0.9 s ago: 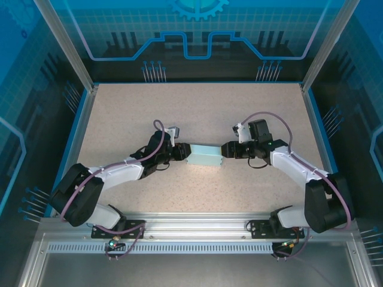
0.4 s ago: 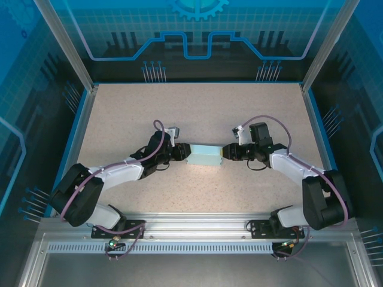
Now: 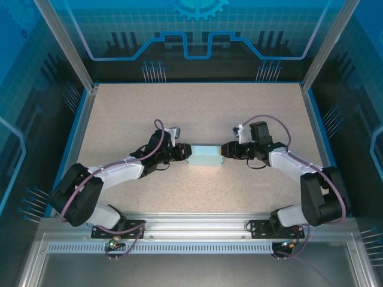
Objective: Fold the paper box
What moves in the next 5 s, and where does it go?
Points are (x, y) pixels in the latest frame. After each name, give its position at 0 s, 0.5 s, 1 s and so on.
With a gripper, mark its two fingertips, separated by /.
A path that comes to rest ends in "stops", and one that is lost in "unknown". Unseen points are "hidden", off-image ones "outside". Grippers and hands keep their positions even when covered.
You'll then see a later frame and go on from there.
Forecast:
light blue paper box: (206, 155) (205, 147) (203, 129) (204, 136) (205, 141) stops
robot's left gripper: (186, 150)/(191, 150) (185, 146)/(190, 145) (184, 129)/(189, 128) (186, 142)/(191, 141) (185, 148)/(194, 147) (167, 129)/(181, 130) (132, 128)/(155, 129) (121, 140)/(142, 140) (126, 135)/(146, 135) stops
robot's right gripper: (219, 151)/(224, 152) (218, 141)/(222, 142) (215, 124)/(219, 124) (217, 140)/(222, 140) (221, 148)/(228, 148) (236, 130)/(247, 127) (253, 127)/(277, 123) (253, 146)/(274, 144) (247, 136)/(268, 133) stops

